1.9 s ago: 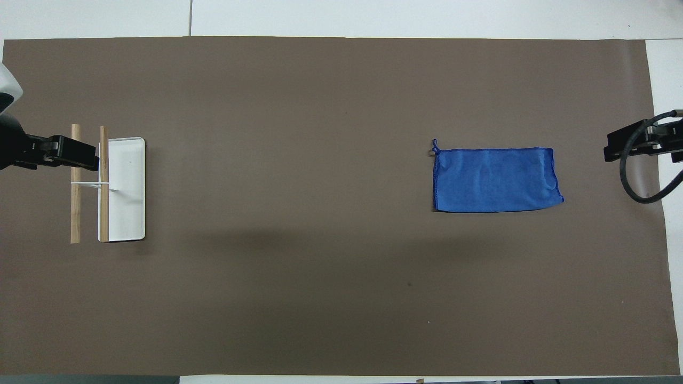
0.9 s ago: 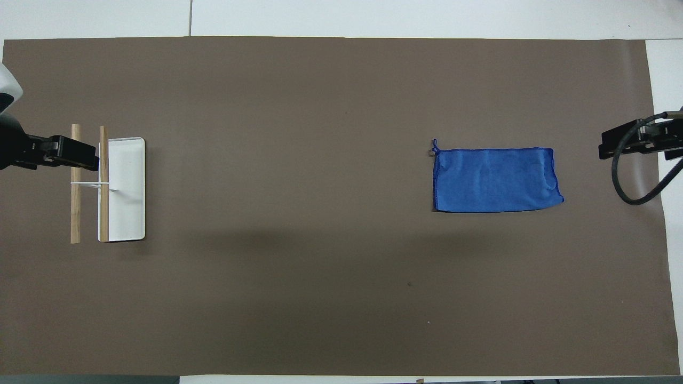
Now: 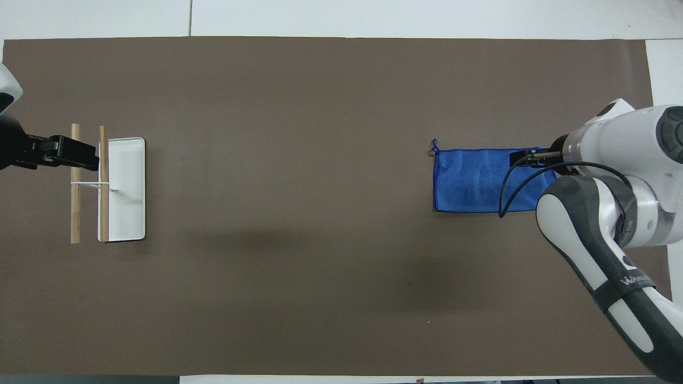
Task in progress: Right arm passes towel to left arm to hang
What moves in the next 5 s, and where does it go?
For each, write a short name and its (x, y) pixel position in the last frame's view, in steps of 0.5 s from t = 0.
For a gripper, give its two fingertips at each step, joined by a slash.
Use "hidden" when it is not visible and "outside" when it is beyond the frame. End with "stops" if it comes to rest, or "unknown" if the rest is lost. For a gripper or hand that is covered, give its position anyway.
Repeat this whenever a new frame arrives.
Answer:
blue towel: (496, 180) (496, 180) (496, 180) (496, 179) (491, 167) (456, 137) (366, 106) (282, 108) (234, 130) stops
robot's left gripper: (93, 163)/(36, 162) (93, 163)/(36, 162) (93, 163)/(36, 162) (93, 163)/(36, 162) (93, 163)/(36, 162) (93, 163)/(36, 162) (99, 166)/(42, 166) (155, 159)/(110, 180) (187, 117)/(172, 167) (222, 111)/(223, 163) (233, 113)/(236, 138)
robot's right gripper: (557, 160)/(515, 161) (535, 177)/(497, 179) (526, 181)/(491, 184) (511, 179)/(504, 180) (511, 164)/(505, 165) (467, 138)/(461, 137) (379, 96)/(375, 89) (297, 92)/(295, 84) (249, 116)/(247, 107) stops

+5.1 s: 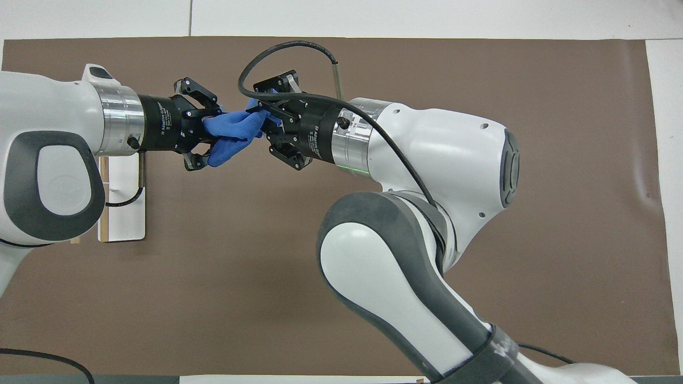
blue towel: (237, 130) (238, 129) (231, 129) (183, 148) (150, 171) (94, 167) (78, 177) (81, 182) (91, 182) (102, 182) (102, 182)
robot's left gripper: (233, 116)/(236, 135) (224, 120)/(225, 121) (200, 114)/(200, 116) (166, 139)/(165, 140) (117, 154)/(117, 155) (49, 153)/(49, 154) (2, 169)/(3, 170) (24, 189)/(25, 190) (42, 196)/(43, 199) (34, 179)/(47, 214) (31, 134)/(37, 183)
robot's right gripper: (252, 117)/(249, 109) (252, 118)/(250, 109) (306, 133)/(286, 102) (405, 143)/(372, 124) (479, 153)/(439, 148) (541, 150)/(492, 145) (618, 156)/(560, 150) (666, 164)/(605, 155) (672, 165)/(608, 162) (674, 158)/(609, 158) (673, 158)/(609, 158)

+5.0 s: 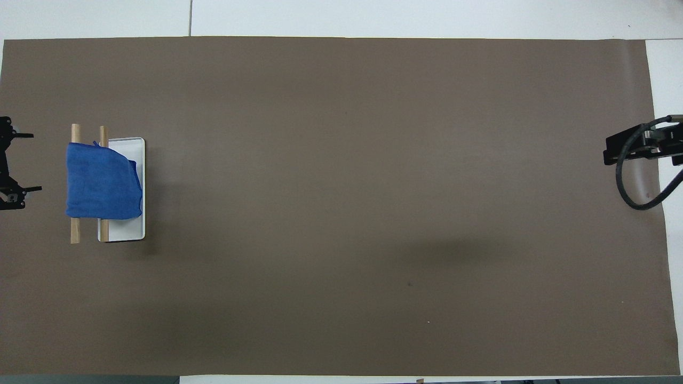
robot's left gripper: (30, 135)/(36, 183) (89, 124)/(70, 166) (171, 141)/(129, 161) (122, 150)/(69, 154) (94, 171)/(37, 168) stops

